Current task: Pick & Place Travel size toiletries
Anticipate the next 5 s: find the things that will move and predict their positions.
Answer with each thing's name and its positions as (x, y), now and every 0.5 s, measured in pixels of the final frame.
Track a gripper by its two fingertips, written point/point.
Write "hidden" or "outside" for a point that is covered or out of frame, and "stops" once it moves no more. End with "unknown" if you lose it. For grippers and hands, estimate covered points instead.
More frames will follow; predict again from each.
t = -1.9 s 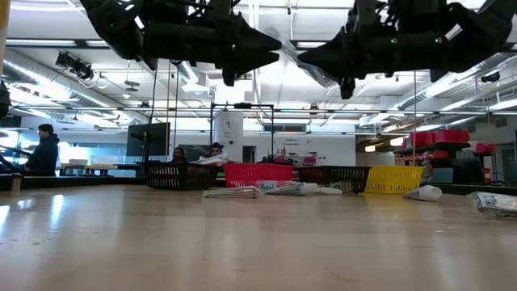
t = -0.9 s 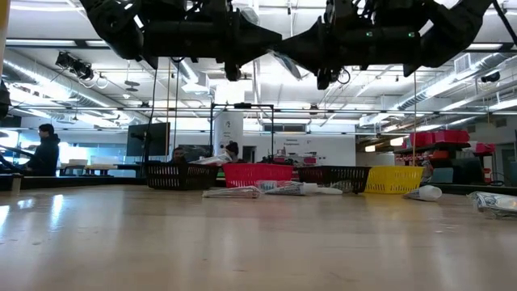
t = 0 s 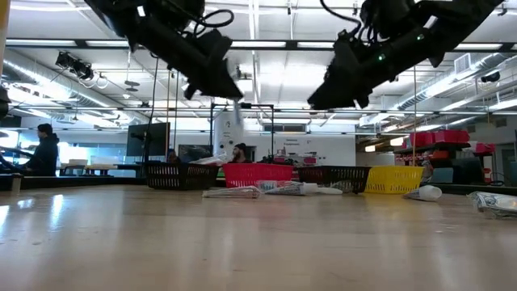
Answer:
wrapped toothbrush: (237, 97) (192, 118) (195, 132) (199, 146) (202, 160) stops
small toothpaste tube: (291, 188) (291, 188) (291, 188) (291, 188) (291, 188) (291, 188) (291, 188) (291, 188) (289, 188) (288, 188) (290, 144)
robot's left gripper: (240, 98)/(242, 97) (197, 120)/(199, 119) (178, 156)/(180, 157) (178, 163)/(182, 164) (189, 145)/(195, 147) (227, 117)/(232, 116) (235, 110)/(239, 109) (237, 109)/(241, 108) (237, 109)/(241, 108) (238, 109)/(241, 108) (245, 104)/(246, 101)
robot's right gripper: (309, 102)/(315, 108) (315, 116)/(321, 119) (315, 116)/(321, 119) (315, 116)/(321, 119) (316, 119)/(321, 122) (320, 128)/(324, 135) (309, 172)/(313, 173) (310, 194)/(314, 193) (306, 189)/(309, 188) (307, 190)/(309, 190) (307, 150)/(308, 152)

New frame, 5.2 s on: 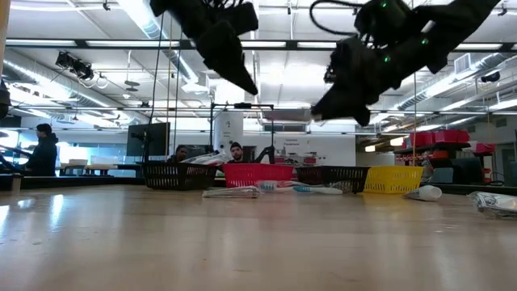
small toothpaste tube: (291, 116) (292, 75) (290, 62) (285, 65) (273, 80) (254, 113) hidden hidden hidden hidden hidden
robot's left gripper: (256, 93)/(255, 91) (270, 68)/(268, 71) (268, 69)/(268, 70) (267, 71)/(267, 71) (253, 82)/(253, 82) (242, 123)/(242, 123) (244, 161)/(245, 161) (245, 170)/(247, 170) (245, 167)/(251, 170) (250, 123)/(255, 123) (256, 107)/(259, 104)
robot's right gripper: (313, 115)/(314, 119) (317, 74)/(316, 82) (315, 63)/(314, 71) (312, 66)/(312, 75) (309, 83)/(313, 101) (320, 111)/(327, 124) (321, 118)/(326, 128) (318, 120)/(324, 130) (320, 123)/(325, 132) (324, 126)/(328, 135) (328, 121)/(329, 132)

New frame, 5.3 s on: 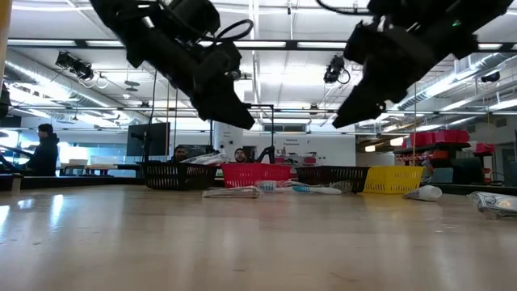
clear packet of cotton swabs: (496, 204) (496, 204) (496, 204) (486, 203) (415, 167) (361, 151) (343, 163) hidden hidden hidden hidden
robot's left gripper: (251, 126)/(253, 123) (266, 102)/(268, 97) (268, 97)/(271, 92) (263, 59)/(262, 53) (220, 41)/(219, 35) (219, 52)/(219, 48) (219, 54)/(218, 50) (219, 54)/(218, 49) (218, 56)/(218, 50) (207, 86)/(209, 82) (213, 76)/(214, 72)
robot's right gripper: (339, 115)/(335, 126) (477, 138)/(448, 150) outside/(500, 216) (504, 224)/(490, 221) (426, 189)/(420, 190) (322, 115)/(325, 116) (328, 157)/(332, 157) (325, 165)/(333, 165) (297, 139)/(307, 142) (289, 140)/(292, 142) (282, 169)/(286, 168)

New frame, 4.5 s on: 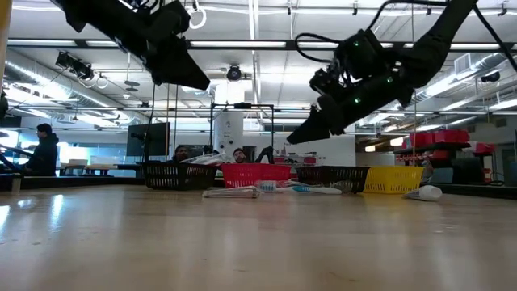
wrapped blue and white toothbrush: (300, 188) (300, 188) (302, 188) (304, 188) (295, 164) (275, 103) (256, 47) (249, 29) (246, 32) (238, 40) (231, 48)
robot's left gripper: (207, 86)/(209, 82) (213, 76)/(214, 72) (195, 41)/(195, 35) (197, 39)/(197, 34) (198, 27)/(197, 21) (193, 66)/(193, 59) (210, 56)/(210, 50) (234, 45)/(236, 35) (246, 36)/(249, 22) (248, 32)/(251, 22) (244, 52)/(245, 51)
robot's right gripper: (289, 140)/(292, 142) (282, 169)/(286, 168) (288, 186)/(292, 183) (292, 197)/(292, 194) (290, 195)/(291, 194) (274, 149)/(274, 149) (245, 15)/(245, 18) (237, 11)/(237, 13) (238, 2)/(238, 5) outside (228, 23)/(229, 27)

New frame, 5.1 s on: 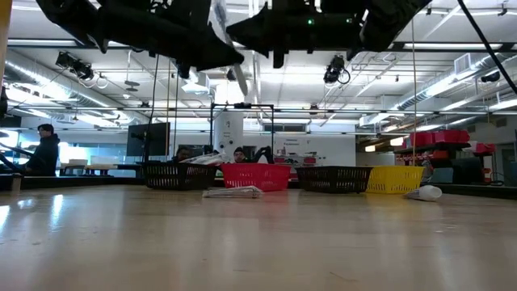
wrapped blue and white toothbrush: (229, 49) (200, 84) (188, 122) (186, 151) (195, 158) stops
small toothpaste tube: (423, 193) (423, 193) (423, 193) (423, 193) (423, 193) (423, 193) (423, 193) (423, 193) (418, 193) (389, 191) (326, 147)
robot's left gripper: (242, 59)/(243, 58) (205, 96)/(206, 96) (180, 135)/(182, 135) (174, 164)/(177, 164) (179, 156)/(186, 157) (209, 121)/(217, 121) (213, 116)/(220, 116) (221, 111)/(228, 110) (222, 110)/(229, 109) (239, 99)/(246, 97) (247, 93)/(254, 90)
robot's right gripper: (229, 30)/(230, 35) (256, 107)/(264, 110) (262, 117)/(270, 120) (264, 119)/(270, 121) (265, 123)/(271, 125) (363, 152)/(374, 151) (425, 177)/(443, 176) (412, 195)/(444, 195) (406, 199)/(427, 200) (393, 197)/(406, 198) (305, 143)/(311, 151)

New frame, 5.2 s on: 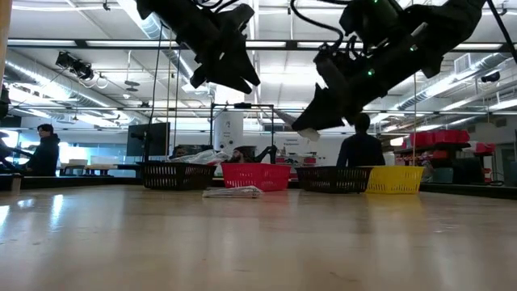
small toothpaste tube: (297, 125) (282, 95) (278, 89) (272, 90) (254, 107) (247, 131) hidden hidden hidden hidden hidden
robot's left gripper: (250, 91)/(258, 84) (259, 82)/(267, 72) (260, 80)/(266, 73) (262, 79)/(262, 78) (245, 94)/(245, 94) (235, 112)/(235, 112) (253, 145)/(254, 145) (251, 157)/(255, 157) (231, 121)/(239, 120) (204, 89)/(208, 84) (205, 77)/(207, 71)
robot's right gripper: (294, 128)/(298, 131) (284, 105)/(286, 102) (278, 92)/(281, 90) (278, 92)/(282, 90) (285, 103)/(295, 99) (290, 117)/(301, 111) (291, 128)/(300, 126) (290, 123)/(291, 129) (289, 122)/(293, 131) (259, 131)/(260, 142) (244, 186)/(248, 188)

